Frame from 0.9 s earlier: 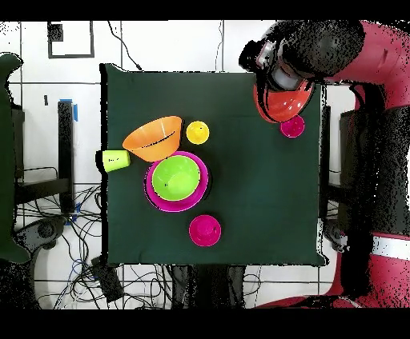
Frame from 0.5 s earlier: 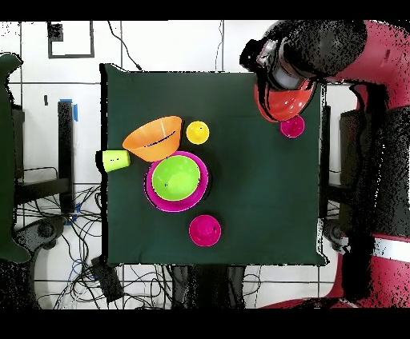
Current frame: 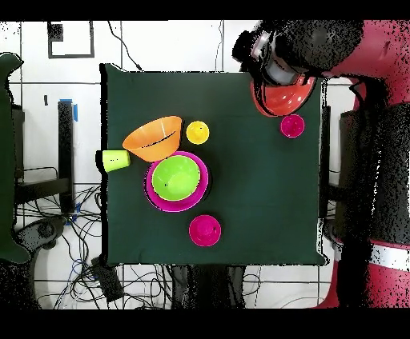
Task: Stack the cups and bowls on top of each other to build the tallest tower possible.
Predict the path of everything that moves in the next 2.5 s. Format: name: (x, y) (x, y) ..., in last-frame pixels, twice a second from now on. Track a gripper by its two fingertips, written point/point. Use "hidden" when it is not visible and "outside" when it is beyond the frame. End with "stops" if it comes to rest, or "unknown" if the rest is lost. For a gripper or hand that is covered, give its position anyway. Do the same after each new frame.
red bowl: (283, 85) (262, 80) (246, 76) (235, 77) (226, 84) (221, 91)
gripper: (265, 59)/(265, 59) (245, 53)/(245, 53) (223, 48)/(223, 48) (212, 52)/(212, 52) (206, 58)/(206, 58) (203, 68)/(203, 68)

